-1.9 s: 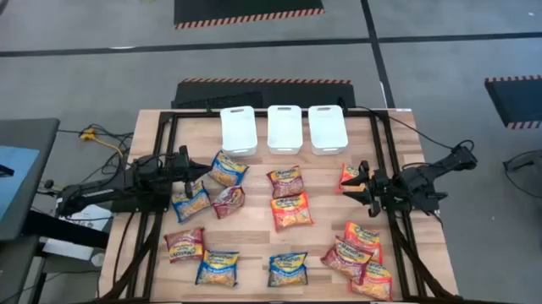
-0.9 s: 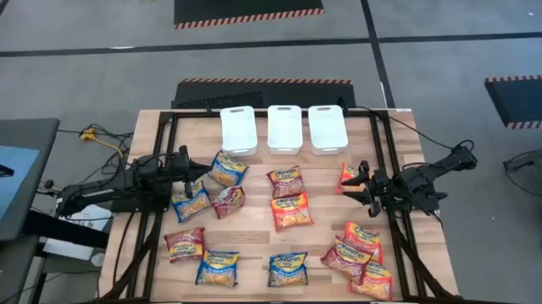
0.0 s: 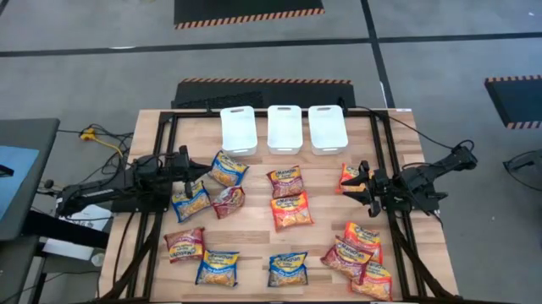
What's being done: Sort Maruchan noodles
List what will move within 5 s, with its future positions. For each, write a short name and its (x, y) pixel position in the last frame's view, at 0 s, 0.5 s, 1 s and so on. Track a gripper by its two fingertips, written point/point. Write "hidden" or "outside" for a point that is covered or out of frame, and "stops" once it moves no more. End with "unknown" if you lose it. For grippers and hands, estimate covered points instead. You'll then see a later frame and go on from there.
robot's left gripper: (213, 168)/(213, 168) (212, 166)/(212, 166) (212, 163)/(212, 163) (211, 161)/(211, 161) (201, 147)/(201, 147) (180, 137)/(180, 137) (191, 151)/(191, 151) (191, 153)/(191, 153) (192, 157)/(192, 157) stops
robot's right gripper: (343, 193)/(341, 183) (342, 192)/(341, 182) (347, 183)/(345, 174) (351, 173)/(350, 164) (372, 156)/(369, 147) (350, 157)/(348, 143) (308, 194)/(310, 183) (296, 230)/(299, 221) (292, 251)/(295, 241) (294, 265)/(297, 255) (296, 265)/(296, 263)

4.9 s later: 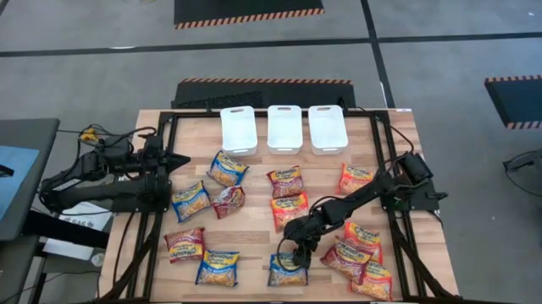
blue ramen packet: (288, 269) (290, 230) (291, 190) (310, 128) (324, 102) (324, 109) (324, 112) (325, 115) stops
robot's left gripper: (191, 159)/(191, 159) (192, 159)/(192, 159) (192, 159)/(192, 159) (188, 146)/(188, 146) (185, 139)/(185, 139) stops
robot's right gripper: (295, 267)/(297, 261) (296, 262)/(296, 262) (297, 212)/(297, 212) (321, 117)/(321, 116) (333, 102)/(333, 102) (332, 110)/(333, 109) (334, 110)/(334, 109) (336, 105)/(336, 105) (332, 114)/(333, 113) (331, 115)/(335, 108) (335, 106)/(340, 94)

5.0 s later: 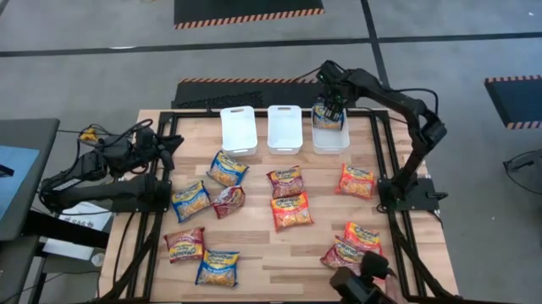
maroon ramen packet: (229, 202) (229, 202) (229, 202) (229, 202) (233, 205) (236, 208) (240, 194) (244, 191) (249, 195) (252, 199) (252, 199)
robot's left gripper: (182, 136)/(185, 138) (202, 139)/(206, 143) (225, 168)/(227, 172) (228, 187)/(231, 191) (228, 197)/(232, 201) (235, 203)/(235, 203) (237, 186)/(237, 186) (234, 170)/(234, 170) (234, 181)/(235, 182) (241, 182)/(242, 185) (242, 188)/(244, 193)
robot's right gripper: (335, 106)/(340, 94) (333, 92)/(340, 80) (324, 99)/(331, 87) (315, 117)/(322, 105) (311, 124)/(318, 111) (311, 124)/(318, 111) (311, 122)/(318, 110) (311, 121)/(319, 109) (311, 121)/(319, 109) (311, 122)/(319, 110) (314, 126)/(322, 114)

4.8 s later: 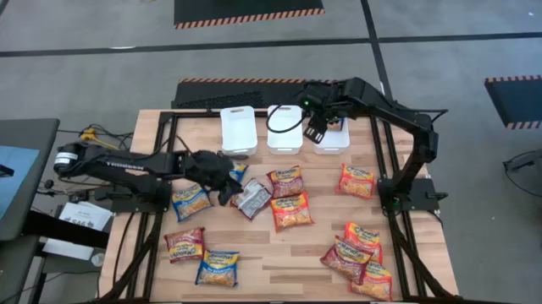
maroon ramen packet: (252, 199) (252, 199) (254, 197) (257, 193) (257, 193) (251, 202) (244, 215) (244, 215) (244, 216) (247, 217) (248, 217)
robot's left gripper: (242, 187)/(244, 191) (241, 199)/(243, 204) (249, 199)/(251, 203) (248, 200)/(250, 202) (250, 206)/(250, 206) (246, 184)/(246, 184) (235, 193)/(235, 193) (230, 211)/(230, 211) (233, 213)/(233, 213) stops
robot's right gripper: (315, 125)/(323, 113) (310, 129)/(318, 116) (310, 129)/(318, 117) (310, 130)/(317, 118) (310, 131)/(317, 118) (302, 155)/(305, 142) (291, 177)/(289, 163) (274, 213)/(269, 199) (269, 226)/(264, 213) (268, 227)/(263, 215) (259, 225)/(254, 213)

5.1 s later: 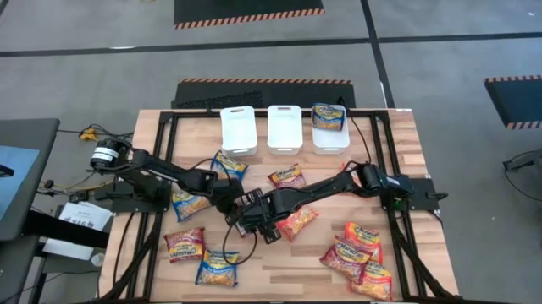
maroon ramen packet: (248, 217) (247, 216) (249, 215) (255, 208) (270, 168) (280, 137) (283, 122) (291, 117) stops
white plastic bin: (285, 129) (285, 129) (285, 129) (285, 129) (285, 129) (285, 129) (285, 129) (291, 128) stops
robot's left gripper: (235, 214)/(235, 214) (233, 214)/(233, 214) (232, 211)/(232, 211) (232, 199)/(232, 199) (227, 177)/(227, 177) (224, 168)/(224, 168) (217, 146)/(217, 146) (212, 138)/(212, 138) (210, 135)/(210, 135) stops
robot's right gripper: (259, 224)/(254, 212) (255, 220)/(250, 208) (254, 216)/(253, 216) (265, 206)/(265, 205) (275, 173)/(275, 173) (290, 108)/(290, 108) (290, 102)/(290, 102) (290, 114)/(290, 114) (288, 107)/(288, 107) (291, 109)/(291, 109) (297, 108)/(298, 106)

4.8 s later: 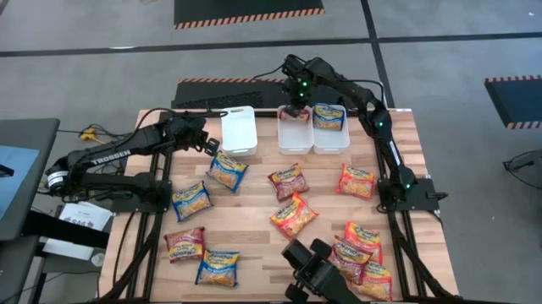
maroon ramen packet: (295, 116) (295, 116) (295, 117) (294, 123) (294, 127) (294, 127) (294, 124) (295, 117) stops
robot's right gripper: (297, 110)/(297, 109) (296, 108)/(300, 102) (299, 106)/(305, 100) (291, 132)/(295, 128) (290, 138)/(294, 133) (293, 145)/(297, 139) (298, 136)/(302, 130) (295, 122)/(298, 116) (298, 111)/(301, 107) (293, 110)/(297, 105) (288, 131)/(291, 127)

